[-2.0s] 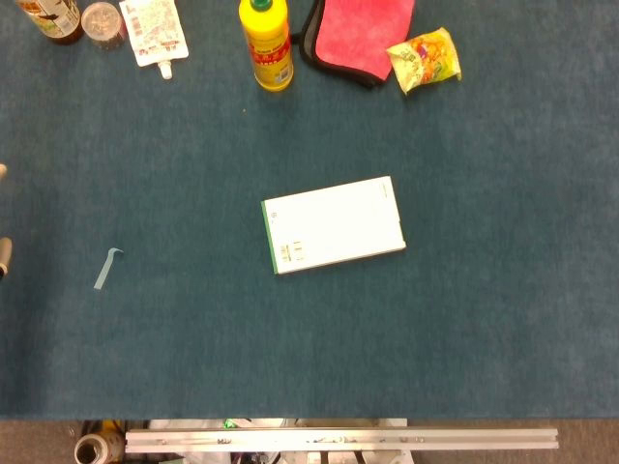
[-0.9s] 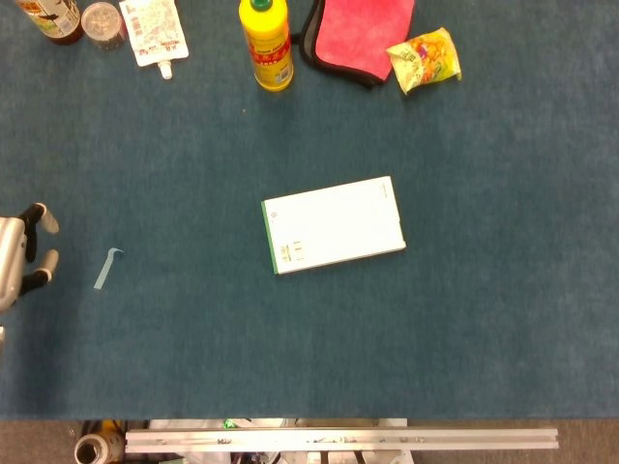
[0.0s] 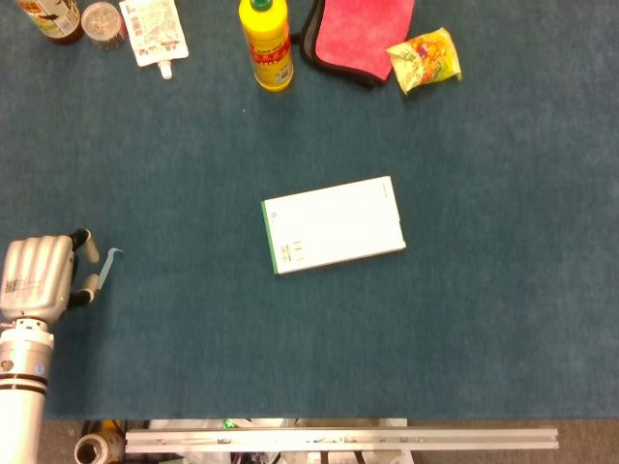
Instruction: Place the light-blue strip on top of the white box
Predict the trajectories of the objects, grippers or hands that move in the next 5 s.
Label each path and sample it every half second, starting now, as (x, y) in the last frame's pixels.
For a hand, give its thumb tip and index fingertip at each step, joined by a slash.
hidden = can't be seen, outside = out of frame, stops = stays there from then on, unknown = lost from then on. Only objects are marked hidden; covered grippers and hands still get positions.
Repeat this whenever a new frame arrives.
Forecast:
light-blue strip: (107, 268) (107, 268) (107, 268) (107, 268) (107, 268) (107, 268) (108, 268) (111, 268) (114, 265) (121, 258) (160, 237)
left hand: (94, 276)/(95, 259) (103, 282)/(102, 266) (109, 281)/(98, 267) (111, 282)/(100, 269) (111, 279)/(100, 265) (113, 279)/(100, 266) (114, 278)/(102, 268) (114, 274)/(106, 268) (113, 268)/(109, 264) (118, 261)/(116, 256) (156, 239)/(156, 234)

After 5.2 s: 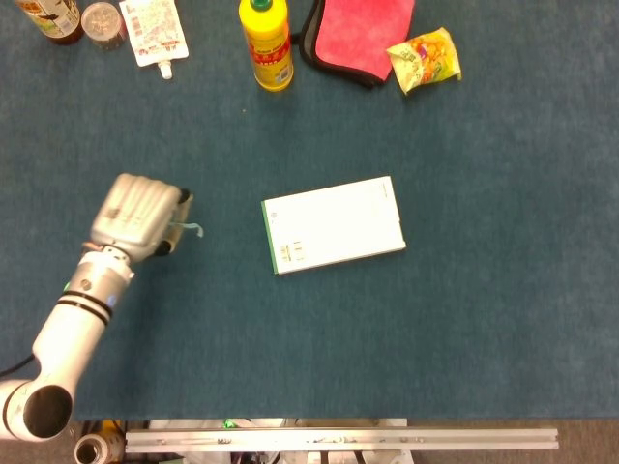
light-blue strip: (182, 226) (239, 233) (282, 231) (290, 226) (297, 222) (302, 216) (303, 214) (302, 208) (305, 207) hidden hidden
left hand: (177, 228)/(179, 222) (235, 234)/(239, 228) (276, 230)/(280, 224) (285, 224)/(289, 218) (292, 220)/(296, 214) (297, 214)/(305, 203) (297, 212)/(320, 182) (295, 203)/(320, 164) (306, 204)/(332, 163) (318, 207)/(346, 166) (314, 200)/(342, 153)

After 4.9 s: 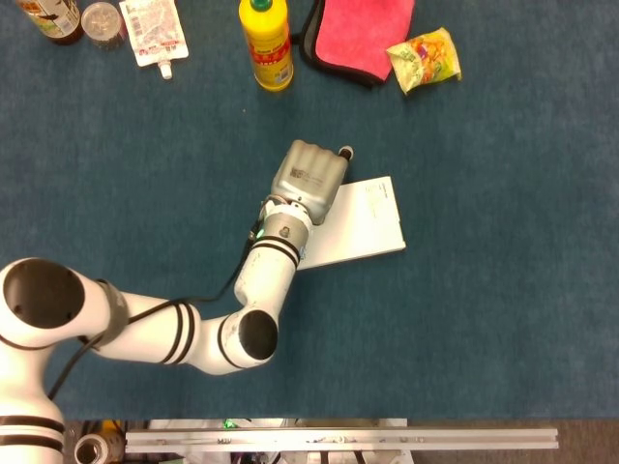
left hand: (316, 204)/(345, 160) (305, 187)/(330, 124) (209, 165)/(228, 94) (110, 170)/(114, 96) (58, 184)/(53, 113) (56, 192)/(50, 123) (53, 192)/(46, 123) (53, 191)/(46, 122) (52, 192)/(45, 124) stops
right hand: outside outside (579, 225)/(562, 144) (501, 211)/(459, 160) (432, 206)/(387, 178) (376, 208)/(352, 201) (348, 209)/(329, 206) (338, 205)/(322, 202) (339, 207)/(324, 204) stops

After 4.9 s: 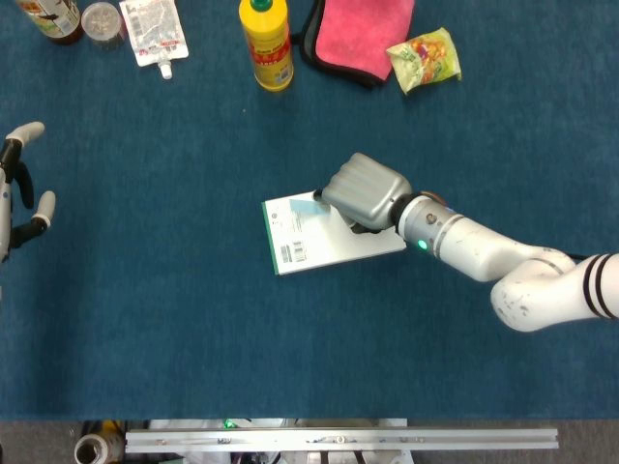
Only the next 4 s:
left hand: (49, 193)/(43, 127) (49, 193)/(42, 127) (48, 194)/(41, 127) (47, 194)/(40, 128) (44, 196)/(36, 129) (43, 196)/(34, 130) (38, 196)/(29, 129) (26, 193)/(16, 127) (18, 192)/(9, 127)
right hand: (341, 211)/(326, 206) (342, 212)/(327, 207) (342, 209)/(326, 205) (342, 210)/(327, 206) (336, 216)/(320, 210) (342, 216)/(324, 210) (351, 211)/(333, 204) (414, 185)/(394, 163) (539, 185)/(539, 125)

